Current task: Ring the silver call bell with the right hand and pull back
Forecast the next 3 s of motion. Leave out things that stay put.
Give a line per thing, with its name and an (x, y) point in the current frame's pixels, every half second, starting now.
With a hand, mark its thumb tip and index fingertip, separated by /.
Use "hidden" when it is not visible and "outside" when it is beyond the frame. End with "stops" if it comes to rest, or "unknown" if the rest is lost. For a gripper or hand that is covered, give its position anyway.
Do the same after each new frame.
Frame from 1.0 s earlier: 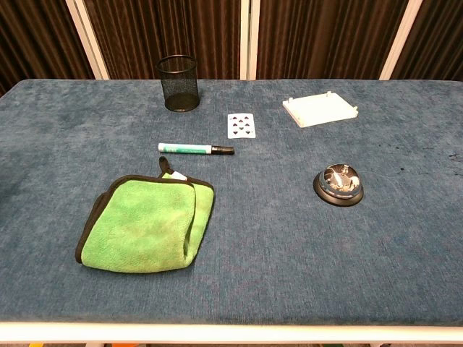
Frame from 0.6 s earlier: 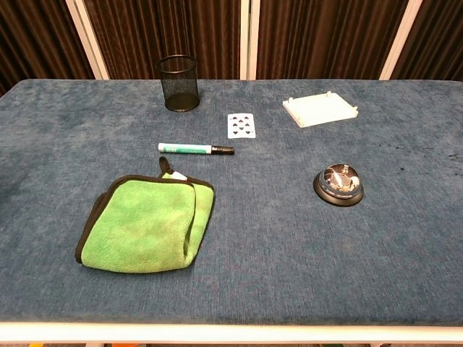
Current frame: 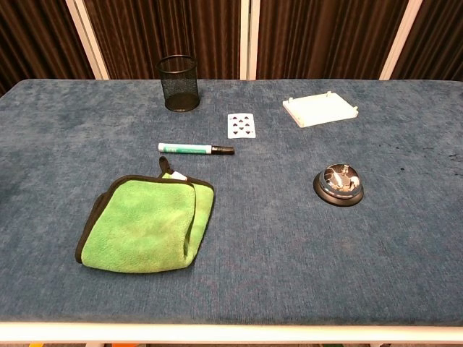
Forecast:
right robot hand: outside (404, 183)/(363, 157) (388, 186)/(348, 160) (386, 193)/(345, 164) (400, 175)/(360, 144) (440, 125)/(402, 89) outside

